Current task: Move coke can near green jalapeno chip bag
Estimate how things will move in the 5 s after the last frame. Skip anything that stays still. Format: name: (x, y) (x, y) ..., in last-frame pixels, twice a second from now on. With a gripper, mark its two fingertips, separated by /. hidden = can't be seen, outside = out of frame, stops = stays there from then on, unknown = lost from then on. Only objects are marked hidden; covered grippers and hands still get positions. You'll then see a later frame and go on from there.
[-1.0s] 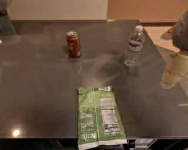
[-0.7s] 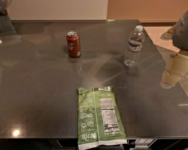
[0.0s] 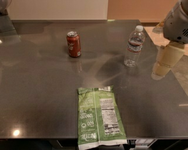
robot gripper: (156, 77)/(154, 31) (138, 65)/(138, 22) (120, 53)/(123, 12) (107, 51)/(111, 16) (94, 50)/(100, 19) (83, 49)/(89, 23) (75, 52)/(82, 29) (69, 52)/(76, 31) (66, 52)/(73, 32) (69, 49)/(73, 37) (71, 47)/(74, 39)

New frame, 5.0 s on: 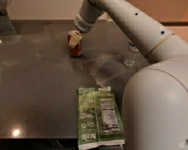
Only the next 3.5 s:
red coke can: (75, 44) (79, 45) (82, 48) (84, 53) (85, 60) (86, 66) (88, 69) (87, 70)
robot gripper: (71, 47)/(74, 39) (76, 48)/(78, 40) (79, 52)/(81, 42) (82, 57)/(84, 47) (83, 65)/(85, 54) (85, 71)/(86, 60) (86, 74)/(87, 63) (86, 76)/(87, 63)

